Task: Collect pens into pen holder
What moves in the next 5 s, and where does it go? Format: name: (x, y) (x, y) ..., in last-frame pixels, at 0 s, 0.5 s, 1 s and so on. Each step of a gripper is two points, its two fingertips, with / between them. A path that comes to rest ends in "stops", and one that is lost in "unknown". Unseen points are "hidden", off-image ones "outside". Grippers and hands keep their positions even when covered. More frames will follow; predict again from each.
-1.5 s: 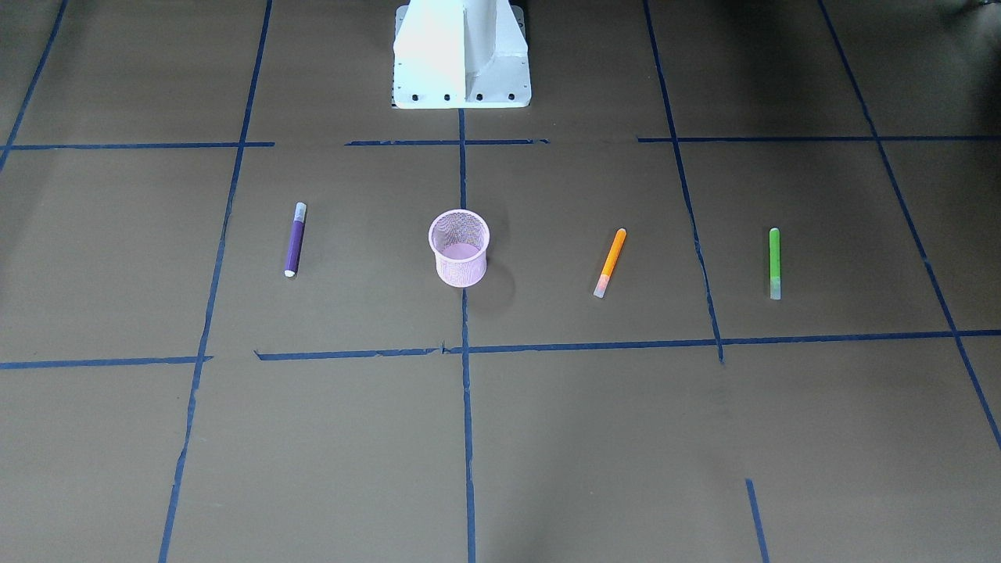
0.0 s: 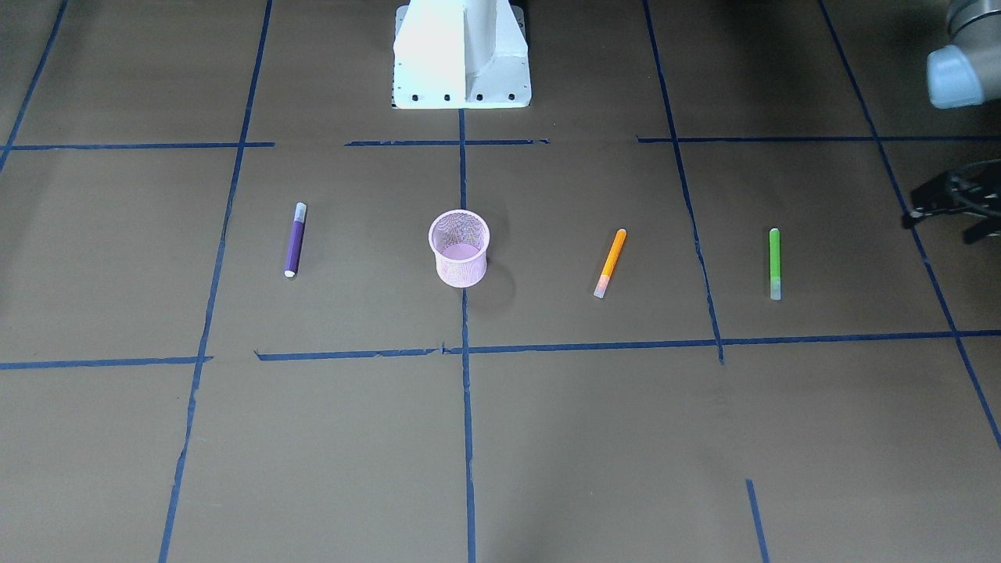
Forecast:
green pen: (774, 263) (774, 263) (774, 263) (774, 263) (774, 263) (774, 263) (774, 263) (772, 263) (768, 263) (758, 263) (713, 260)
robot's left gripper: (961, 239)/(904, 224) (851, 250)/(797, 238) (804, 272)/(754, 263) (802, 282)/(753, 274) (799, 286)/(754, 279) (795, 287)/(755, 281) (791, 287)/(757, 282) (785, 287)/(761, 283) (776, 285)/(766, 284) (765, 288)/(756, 286) (726, 286)/(714, 281)

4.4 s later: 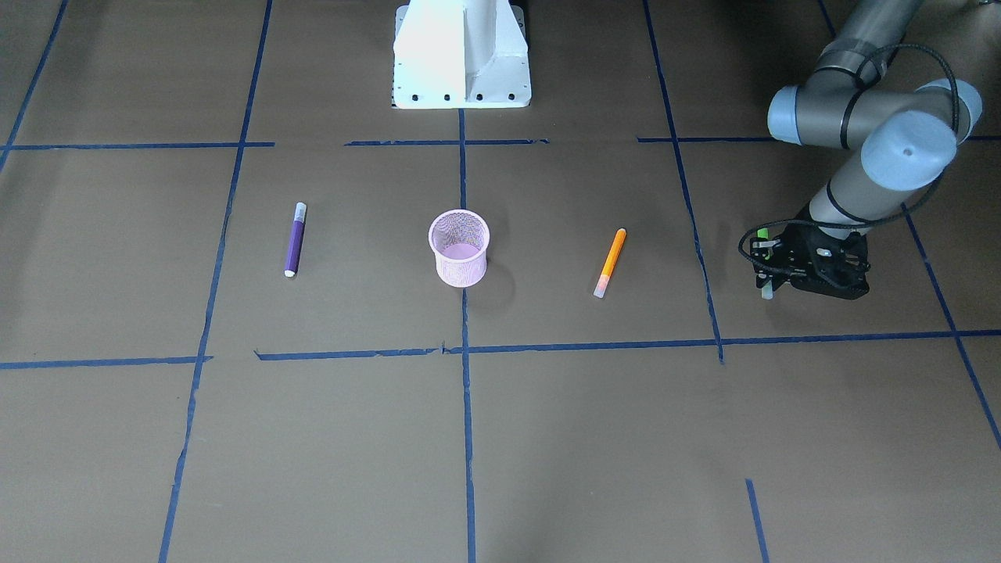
green pen: (765, 263) (734, 266) (641, 241) (548, 217) (500, 207) (477, 211) (469, 224) (460, 235) (452, 240) stops
robot's left gripper: (768, 286)/(759, 283) (738, 288)/(726, 284) (654, 266)/(642, 260) (558, 219)/(547, 212) (506, 204)/(495, 197) (475, 216)/(465, 210) (469, 228)/(458, 223) (466, 234)/(455, 228) (476, 229)/(433, 203) (496, 231)/(435, 190) (597, 299)/(530, 263)

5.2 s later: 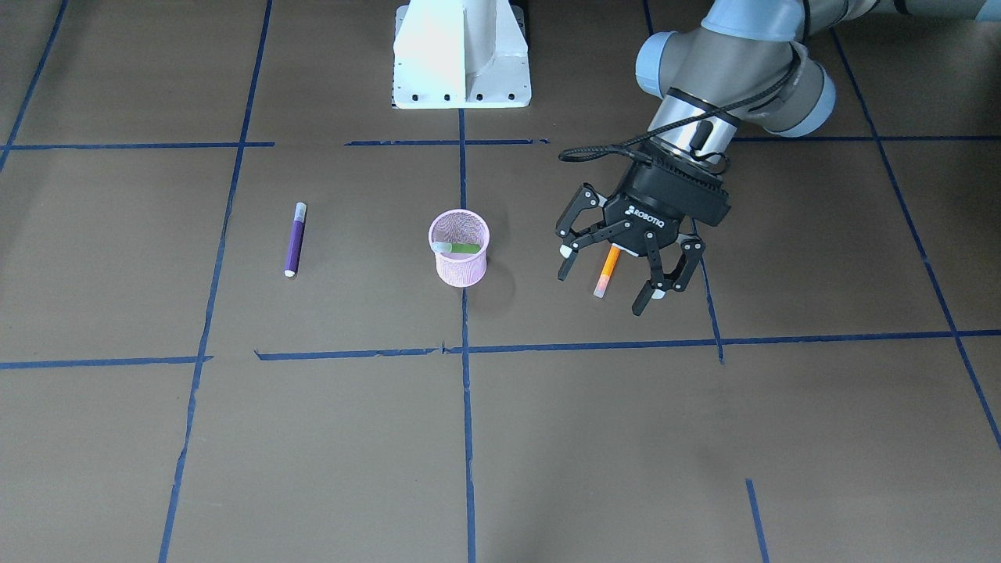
robot's left gripper: (630, 311)/(562, 279) (654, 313)/(588, 285) (657, 314)/(592, 287) (655, 314)/(591, 287) (655, 315)/(590, 287) (654, 315)/(590, 287) (655, 315)/(590, 287) (655, 315)/(590, 287) (658, 317)/(594, 291) (665, 312)/(602, 290) (677, 306)/(618, 286)

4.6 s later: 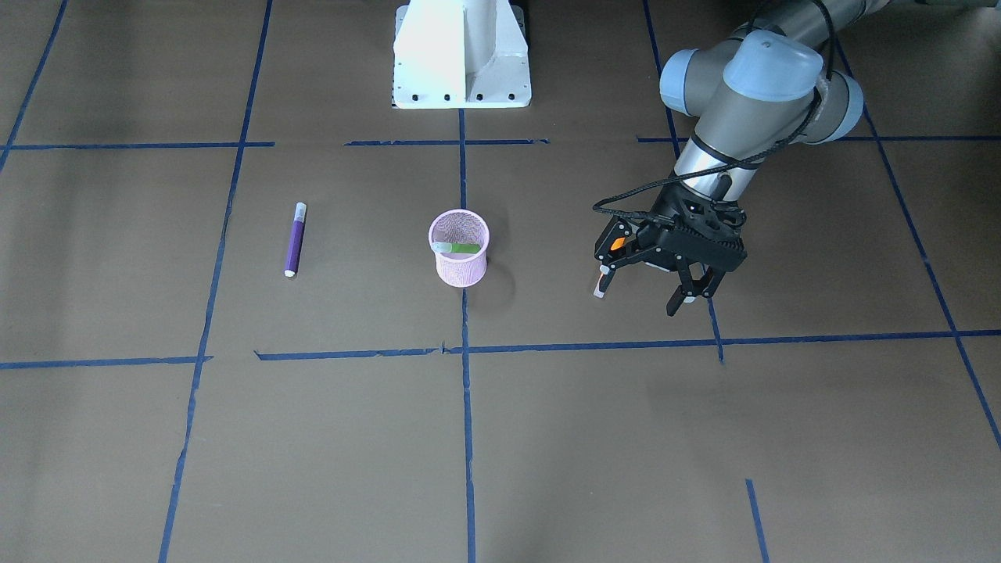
yellow pen: hidden hidden (253, 230) (398, 191) (447, 217) (465, 231) (465, 234) stops
robot's left gripper: (666, 312)/(604, 289) (678, 305)/(618, 285) (675, 299)/(617, 278) (680, 295)/(623, 274) (687, 294)/(631, 276) (690, 294)/(634, 276) (691, 294)/(636, 276) (690, 293)/(634, 275) (689, 293)/(633, 275) (676, 281)/(622, 263) (645, 271)/(591, 257)
robot's right gripper: outside (29, 268)/(13, 274) (284, 234)/(270, 241) (411, 194)/(399, 201) (461, 221)/(449, 227) (479, 236)/(467, 242) (473, 235)/(462, 241) (478, 235)/(466, 242) (502, 211)/(452, 237) (449, 227)/(388, 256) (340, 258)/(272, 276)

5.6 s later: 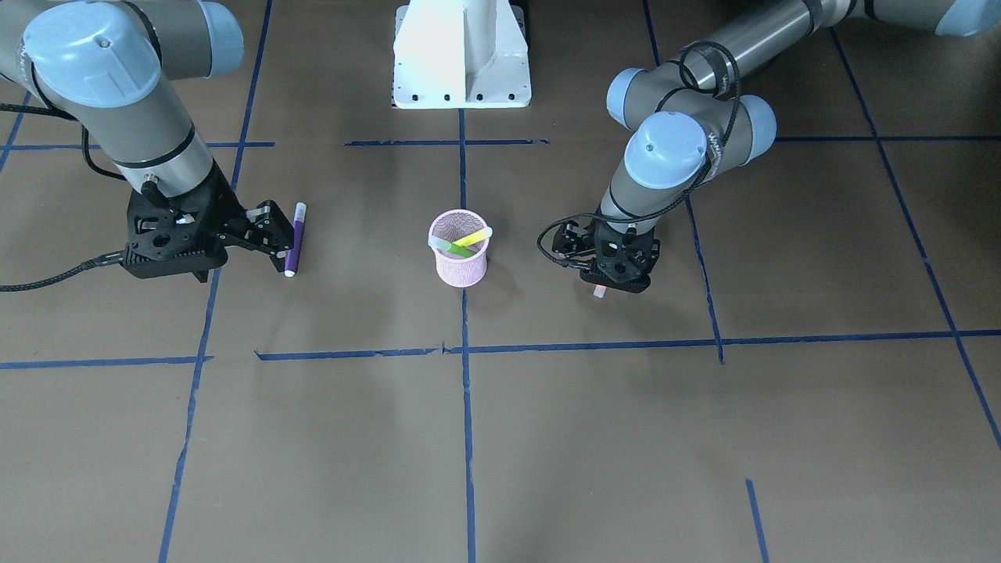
orange pen: (610, 263) (610, 263) (610, 263) (610, 263) (610, 263) (610, 263) (606, 263) (573, 251) (521, 230) (487, 234) (461, 239)
robot's left gripper: (619, 275)/(568, 262) (627, 278)/(577, 267) (630, 279)/(583, 270) (624, 280)/(588, 273) (620, 280)/(591, 275) (611, 281)/(602, 279) (616, 277)/(606, 275) (585, 283)/(574, 278) (529, 242)/(518, 234) (492, 227)/(483, 218) (464, 247)/(454, 240)

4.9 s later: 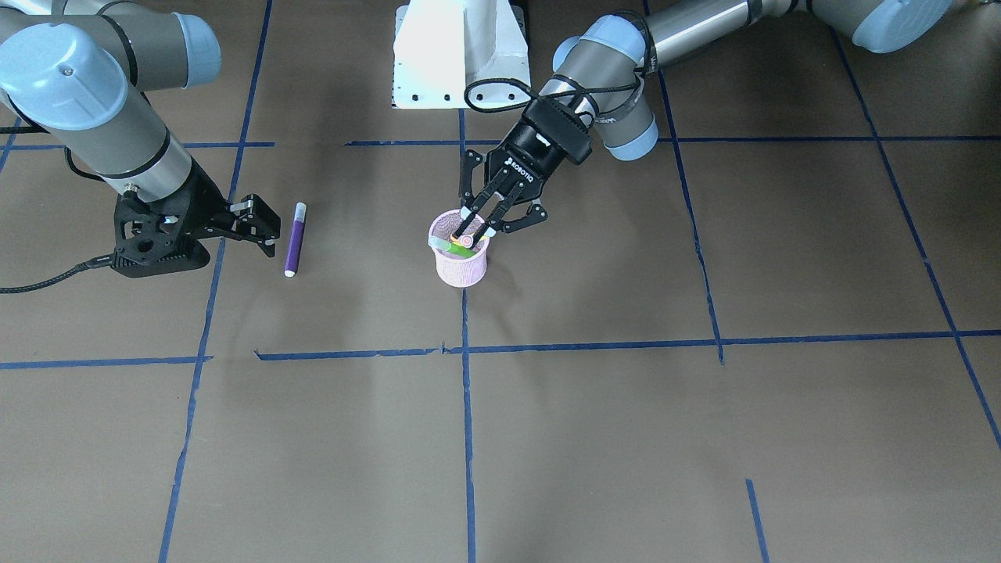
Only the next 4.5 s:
robot's left gripper: (466, 246)/(456, 238) (460, 245)/(451, 238) (462, 245)/(450, 236) (476, 241)/(431, 203) (483, 242)/(431, 197) (537, 264)/(477, 221) (628, 276)/(566, 237) (640, 278)/(578, 240) stops
robot's right gripper: (271, 253)/(206, 262) (270, 253)/(204, 262) (270, 252)/(204, 262) (271, 253)/(206, 261) (272, 253)/(207, 261) (293, 256)/(232, 260) (322, 265)/(268, 267) (318, 264)/(265, 265) (314, 263)/(265, 263) (306, 265)/(278, 265)

